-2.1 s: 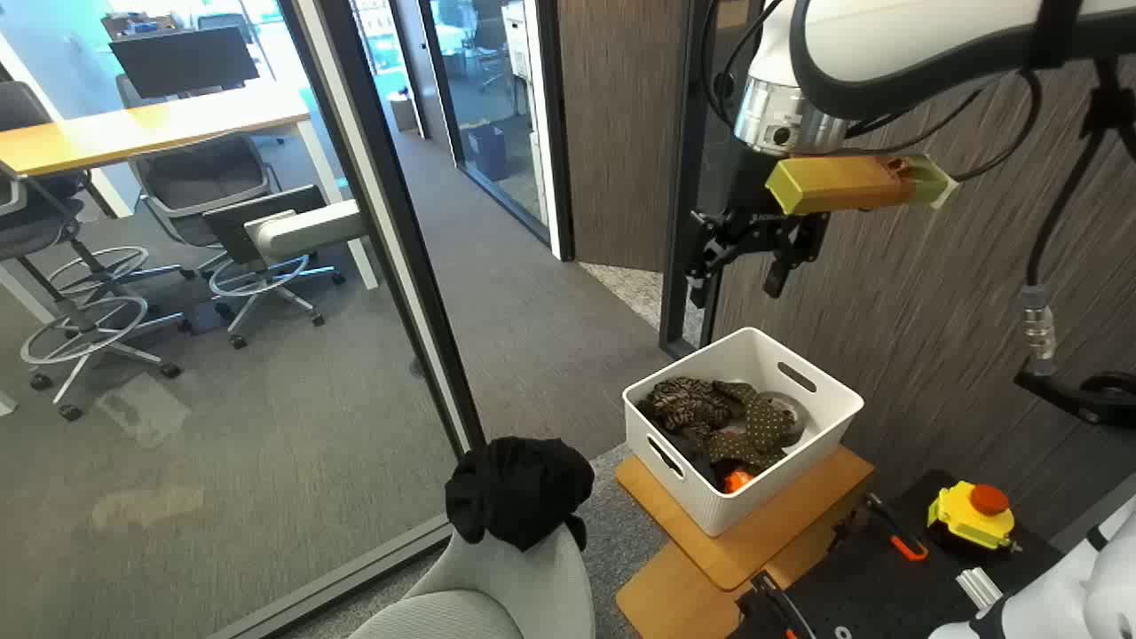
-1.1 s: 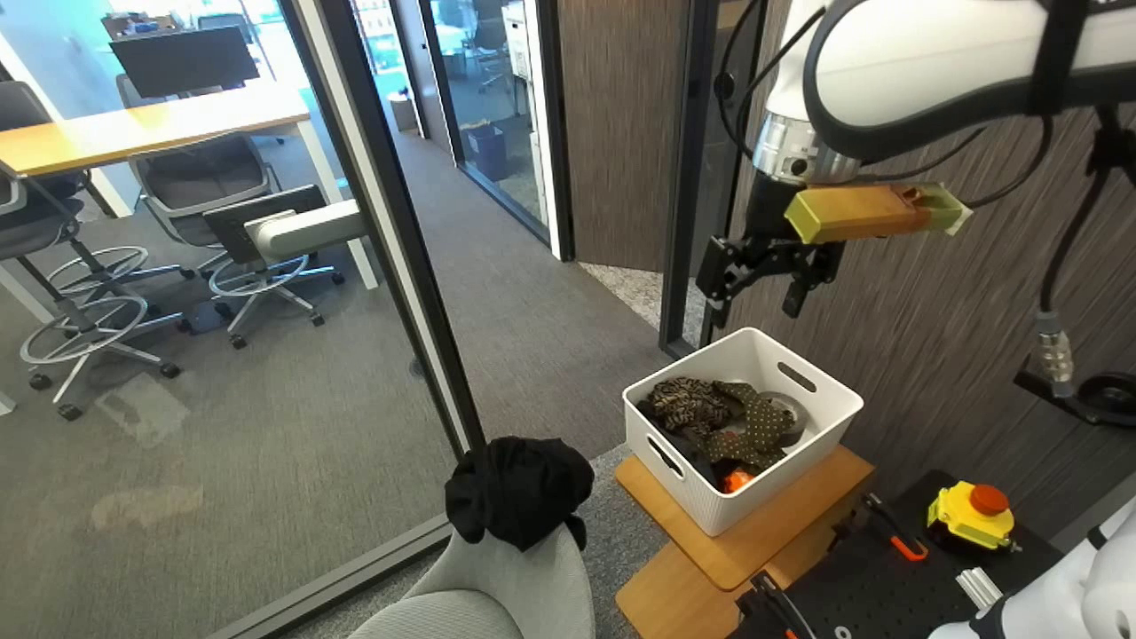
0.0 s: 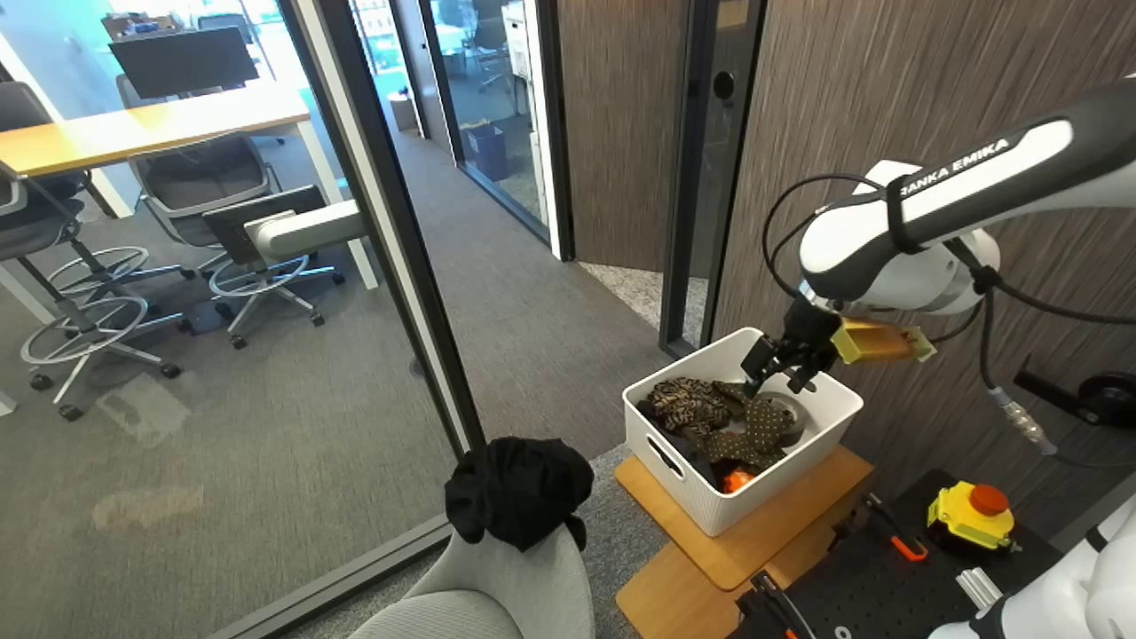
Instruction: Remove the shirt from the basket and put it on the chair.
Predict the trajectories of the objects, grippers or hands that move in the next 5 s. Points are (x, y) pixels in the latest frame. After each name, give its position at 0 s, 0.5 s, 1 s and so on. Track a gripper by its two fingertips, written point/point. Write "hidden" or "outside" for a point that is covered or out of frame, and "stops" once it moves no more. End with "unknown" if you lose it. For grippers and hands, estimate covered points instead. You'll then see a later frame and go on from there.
gripper: (791, 388)/(749, 394) (776, 434)/(738, 438) (758, 441)/(721, 446) (738, 446)/(702, 449) (717, 443)/(683, 447) (705, 446)/(673, 449) (708, 447)/(676, 448) (709, 451)/(677, 453) (708, 454)/(677, 456) (697, 462)/(680, 463) (690, 464)/(687, 464)

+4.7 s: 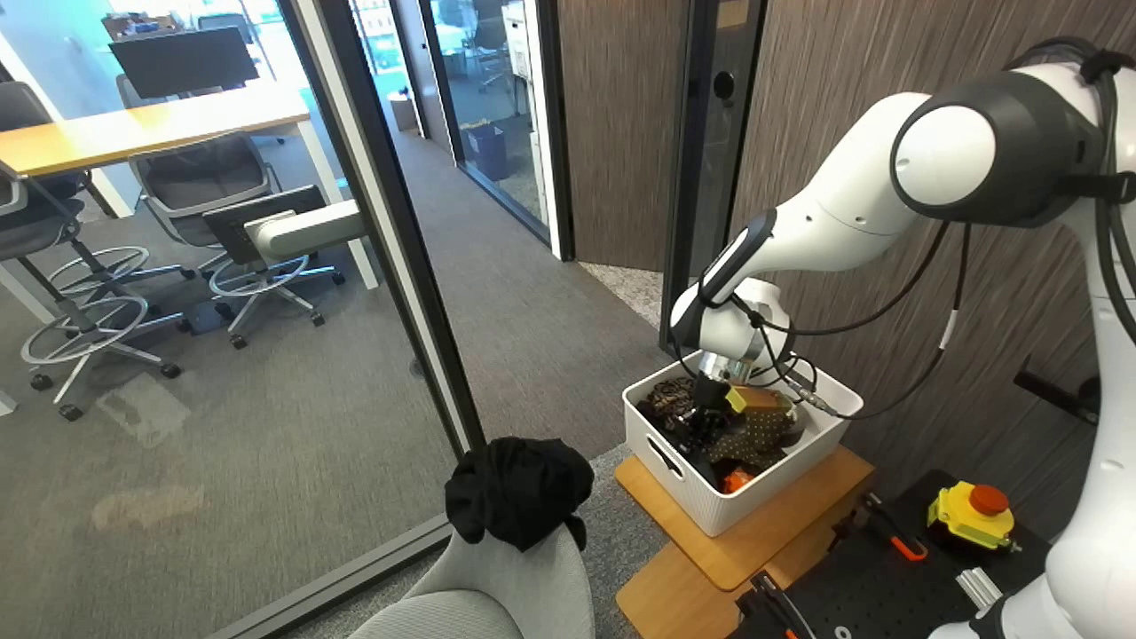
dark grey shirt: (689, 451) (689, 451) (684, 453) (678, 456) (650, 485) (614, 524) (579, 557) (568, 568) (557, 575) stops
gripper: (692, 463)/(684, 464) (691, 464)/(687, 464) (684, 459)/(681, 459) (671, 453)/(669, 453) (643, 462)/(643, 462) (614, 491)/(615, 492) (578, 517)/(578, 519) (560, 531)/(560, 533) (546, 539)/(546, 540) (534, 544)/(533, 545) (537, 540)/(536, 541)

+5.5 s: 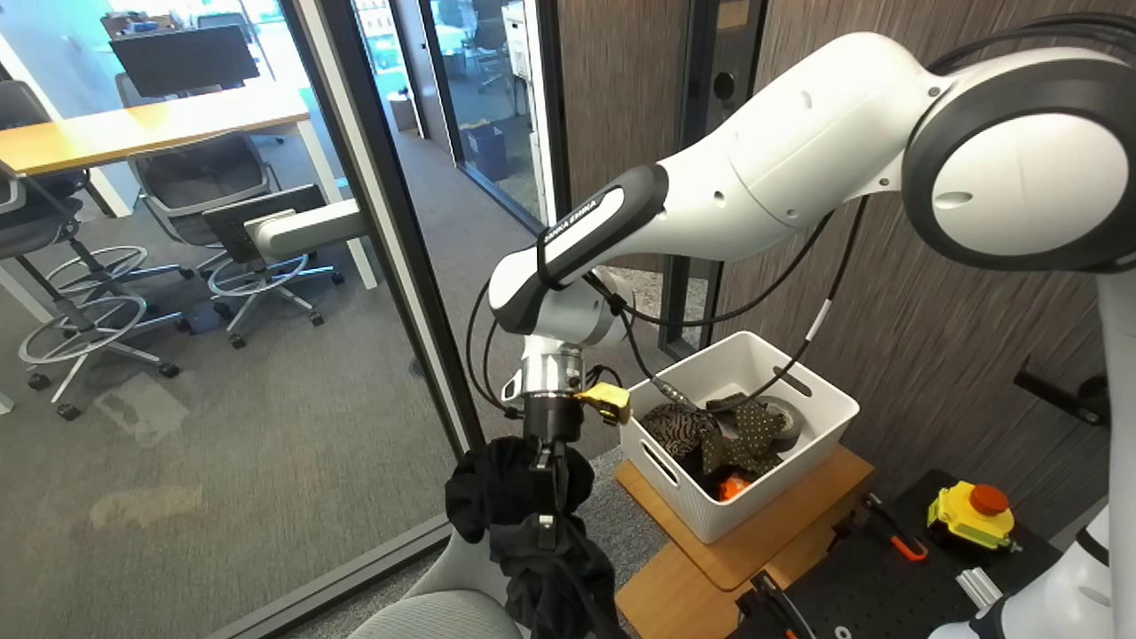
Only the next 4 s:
dark grey shirt: (557, 575) (563, 579) (563, 578) (558, 581) (546, 599) (556, 602) stops
gripper: (552, 548)/(551, 549) (563, 552)/(562, 553) (562, 550)/(560, 551) (560, 542)/(554, 546) (563, 523)/(546, 535) (564, 516)/(543, 531) (635, 481)/(616, 505) (706, 458)/(680, 490) (753, 430)/(714, 462)

